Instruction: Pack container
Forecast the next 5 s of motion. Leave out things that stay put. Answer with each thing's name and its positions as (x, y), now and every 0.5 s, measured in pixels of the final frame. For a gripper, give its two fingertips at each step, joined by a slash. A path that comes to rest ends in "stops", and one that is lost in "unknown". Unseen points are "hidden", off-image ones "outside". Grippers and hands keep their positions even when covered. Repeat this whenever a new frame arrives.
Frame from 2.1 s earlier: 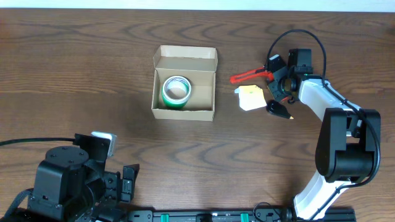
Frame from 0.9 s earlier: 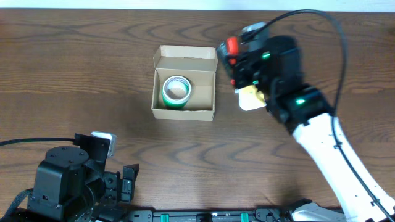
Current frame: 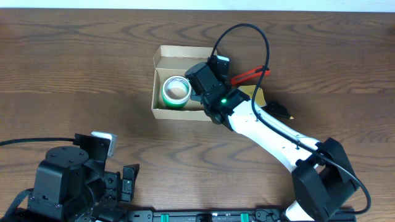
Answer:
robot's right gripper: (204, 83)/(208, 84) (205, 85)/(209, 86) (205, 86)/(210, 86) (203, 85)/(212, 87) (198, 70)/(217, 72) (243, 49)/(272, 57) (244, 59)/(271, 73) (243, 43)/(266, 61) (244, 56)/(263, 72) (243, 60)/(261, 76) (244, 65)/(259, 78)

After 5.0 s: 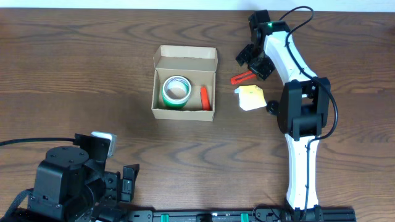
red utility knife: (250, 75) (250, 75) (250, 75) (249, 74) (241, 69) (222, 57) (189, 82) (183, 95) (183, 101) (181, 110) (181, 110)
robot's right gripper: (244, 65)/(259, 78) (246, 63)/(261, 77) (250, 69)/(260, 77) (253, 70)/(257, 73) (249, 59)/(253, 62) (218, 43)/(222, 41) (180, 87)/(181, 83) (176, 98)/(176, 94) (177, 106)/(178, 92) (177, 106)/(178, 91) (220, 71)/(239, 47)

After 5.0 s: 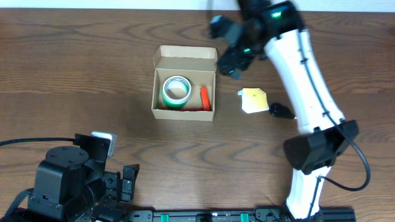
yellow sticky note pad: (254, 101) (254, 101) (254, 101) (254, 99) (253, 89) (252, 79) (244, 72) (206, 79) (169, 86) (173, 86) (173, 86)
robot's right gripper: (220, 71)/(239, 47) (250, 71)/(277, 67) (239, 89)/(265, 88) (242, 97)/(268, 97) (243, 98)/(267, 99) (243, 97)/(265, 98) (235, 59)/(258, 61) (172, 73)/(196, 71) (157, 84)/(181, 83) (158, 84)/(188, 83) (193, 75)/(225, 77)

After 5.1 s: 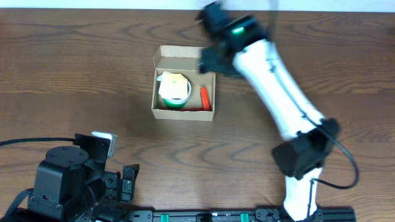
black correction tape dispenser: hidden (283, 111) (283, 111) (283, 111) (283, 111) (283, 111) (283, 112) (282, 111) (264, 105) (225, 96) (201, 91)
robot's right gripper: (212, 67)/(245, 74) (259, 69)/(292, 75) (271, 90)/(301, 90) (270, 107)/(297, 97) (272, 107)/(296, 95) (268, 115)/(290, 102) (271, 114)/(285, 106) (273, 110)/(283, 105) (259, 85)/(269, 83) (204, 74)/(216, 74) (193, 82)/(205, 83)

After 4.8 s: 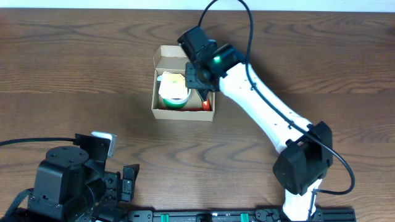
black correction tape dispenser: (201, 90) (201, 94) (199, 95) (198, 96) (196, 97) (196, 97) (196, 97) (196, 97) (197, 97) (197, 97) hidden
cardboard box with hinged lid: (185, 84) (185, 84) (185, 84) (185, 84) (185, 84) (185, 84) (185, 82) (185, 81) (185, 76) (185, 78) (184, 90)
robot's left gripper: (100, 159)/(137, 167) (100, 159)/(137, 167) (100, 159)/(137, 167) (97, 133)/(136, 140) (117, 78)/(149, 77) (127, 73)/(146, 69) (149, 63)/(150, 63) (157, 62)/(158, 62) (160, 53)/(160, 53) (154, 34)/(154, 34) (158, 71)/(159, 71)
robot's right gripper: (193, 80)/(206, 81) (193, 79)/(207, 82) (197, 74)/(219, 79) (234, 59)/(234, 59) (231, 67)/(231, 67) (233, 61)/(233, 61) (226, 69)/(226, 69) (216, 67)/(216, 67) (210, 54)/(210, 54) (207, 51)/(207, 51) (208, 72)/(208, 72)

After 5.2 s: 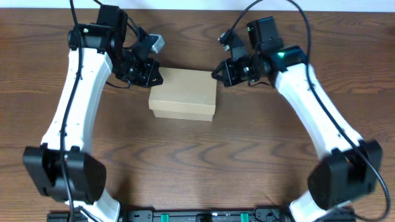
robot's left gripper: (160, 82)/(160, 82) (157, 88)/(157, 88) (158, 104)/(159, 104) (146, 107)/(146, 108) (146, 170)/(146, 170) (134, 164)/(160, 171) (134, 167)/(160, 172) (106, 145)/(139, 151) (102, 138)/(134, 141) (114, 132)/(144, 139) (115, 132)/(144, 140)
robot's right gripper: (214, 74)/(214, 74) (206, 93)/(206, 93) (209, 109)/(209, 109) (215, 98)/(215, 98) (225, 154)/(225, 154) (214, 161)/(236, 150) stops

